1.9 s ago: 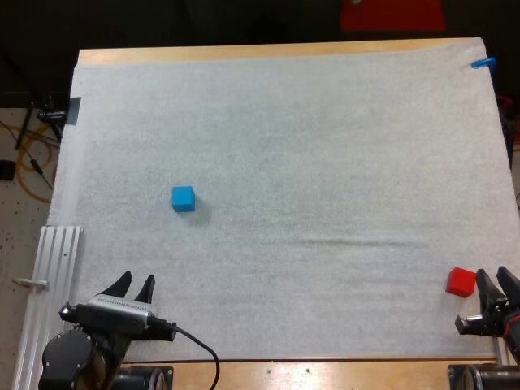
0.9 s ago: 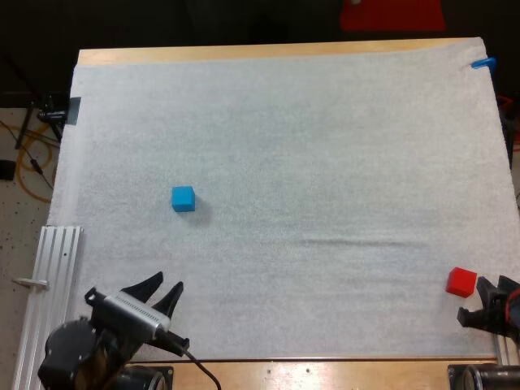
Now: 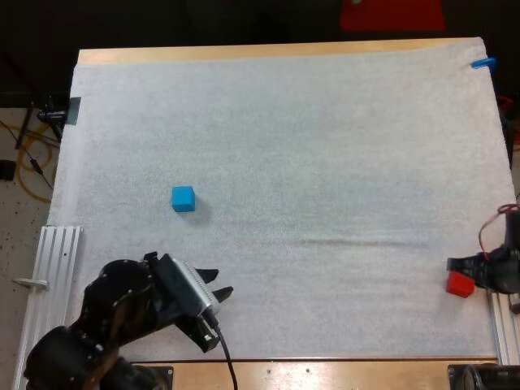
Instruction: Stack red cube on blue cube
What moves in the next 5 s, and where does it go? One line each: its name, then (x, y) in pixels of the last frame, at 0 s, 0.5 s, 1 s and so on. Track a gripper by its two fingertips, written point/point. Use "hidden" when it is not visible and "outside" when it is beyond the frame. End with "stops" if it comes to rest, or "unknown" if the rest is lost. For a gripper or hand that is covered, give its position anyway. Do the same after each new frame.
red cube: (461, 282) (461, 282) (461, 282) (459, 282) (418, 248) (377, 213) (329, 184) (249, 172) (206, 171) (186, 174) (177, 170)
robot's left gripper: (216, 276)/(230, 291) (218, 276)/(232, 291) (218, 274)/(232, 289) (219, 273)/(232, 289) (213, 270)/(229, 282) (160, 242)/(180, 246) (141, 249)/(162, 252) (134, 269)/(155, 272) stops
robot's right gripper: (476, 272)/(495, 269) (466, 269)/(484, 268) (450, 267)/(492, 267) (448, 273)/(476, 273) (446, 259)/(468, 258) (418, 197)/(440, 187) (311, 180)/(327, 163) (234, 171)/(245, 151) (189, 181)/(199, 161) (167, 180)/(176, 160) (159, 173)/(169, 153)

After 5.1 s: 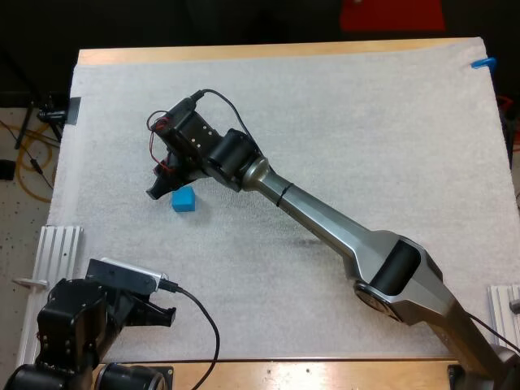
red cube: (175, 169) (165, 149) (178, 110) (201, 110) (198, 156) (189, 181) (182, 190) (182, 192) (186, 195) stops
robot's left gripper: (129, 269)/(151, 272) (127, 269)/(149, 272) (127, 265)/(149, 269) (127, 260)/(149, 263) (127, 259)/(149, 263) (127, 259)/(149, 263) (127, 256)/(149, 260) (126, 255)/(149, 259) (126, 255)/(149, 259) (126, 247)/(149, 251) (123, 206)/(147, 210)
robot's right gripper: (159, 172)/(169, 153) (155, 152)/(166, 131) (169, 103)/(182, 76) (189, 118)/(203, 96) (195, 166)/(206, 145) (184, 199)/(189, 177) (182, 200)/(187, 179) (179, 196)/(185, 175) (178, 204)/(188, 171) (177, 179)/(190, 142) (309, 116)/(328, 96)

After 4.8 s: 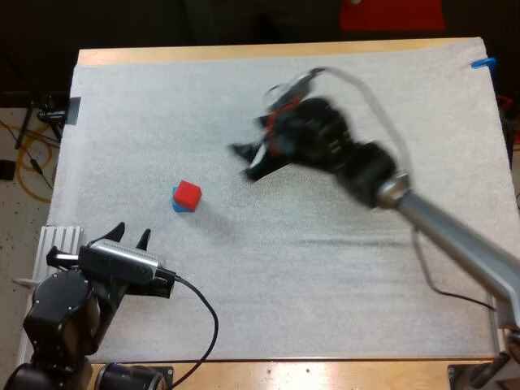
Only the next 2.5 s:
robot's left gripper: (123, 228)/(147, 233) (114, 172)/(137, 172) (93, 164)/(119, 164) (113, 253)/(137, 258) (102, 295)/(125, 295) (116, 274)/(138, 274)
robot's right gripper: (240, 146)/(260, 113) (430, 81)/(431, 80) (518, 141)/(518, 141) (499, 229)/(499, 229) (504, 270)/(504, 270) (490, 270)/(490, 270)

